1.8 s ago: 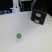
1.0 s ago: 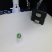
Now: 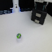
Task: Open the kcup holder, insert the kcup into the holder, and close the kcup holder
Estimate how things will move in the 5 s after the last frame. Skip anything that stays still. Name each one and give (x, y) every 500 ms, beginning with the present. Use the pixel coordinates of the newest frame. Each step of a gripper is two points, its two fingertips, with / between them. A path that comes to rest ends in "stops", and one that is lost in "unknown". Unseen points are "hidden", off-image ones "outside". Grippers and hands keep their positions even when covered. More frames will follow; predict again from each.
black k-cup holder drawer with silver handle: (39, 13) (39, 13) (39, 13) (39, 13) (39, 13) (39, 14) (39, 15) (39, 16) (38, 17) (38, 18) (38, 19)
robot gripper: (36, 9)/(43, 10) (36, 12)/(43, 14) (36, 15)/(42, 16) (35, 16)/(41, 17) (35, 16)/(41, 17) (36, 16)/(41, 18) (35, 18)/(41, 19) (35, 19)/(40, 21) (34, 22)/(40, 24) (33, 24)/(39, 26) (31, 25)/(38, 29)

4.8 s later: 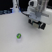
white k-cup with green lid: (19, 38) (19, 38) (19, 38) (19, 38) (19, 38) (19, 38) (19, 38) (19, 38) (19, 38) (19, 37) (22, 34)
robot gripper: (32, 25)/(39, 28) (29, 26)/(36, 30) (26, 26)/(33, 33) (23, 28)/(30, 36) (20, 29)/(24, 39) (18, 32)/(21, 42) (18, 35)/(20, 44) (18, 35)/(20, 44) (18, 36)/(19, 42) (18, 36)/(20, 41) (21, 31)/(23, 36)

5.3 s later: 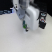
white k-cup with green lid: (25, 29) (30, 22) (35, 16) (38, 12) (40, 12) (39, 13) (39, 14) (38, 16) (38, 17) stops
robot gripper: (24, 26)/(27, 31) (28, 19)/(33, 22) (33, 13)/(37, 15) (36, 10)/(41, 12) (38, 9)/(42, 11) (37, 11)/(42, 12) (37, 12)/(41, 14) (37, 14)/(41, 16) (36, 15)/(41, 16) (36, 13)/(44, 15) (35, 14)/(43, 16)

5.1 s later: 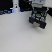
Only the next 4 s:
black k-cup holder drawer with silver handle: (38, 19) (38, 19) (38, 19) (38, 18) (38, 17) (39, 16) (39, 15) (39, 14) (39, 13)
robot gripper: (34, 14)/(43, 16) (33, 19)/(42, 22) (33, 21)/(42, 24) (34, 24)/(42, 25) (36, 24)/(43, 24) (39, 22)/(45, 21) (41, 19)/(47, 18) (42, 18)/(48, 16) (43, 17)/(48, 15)

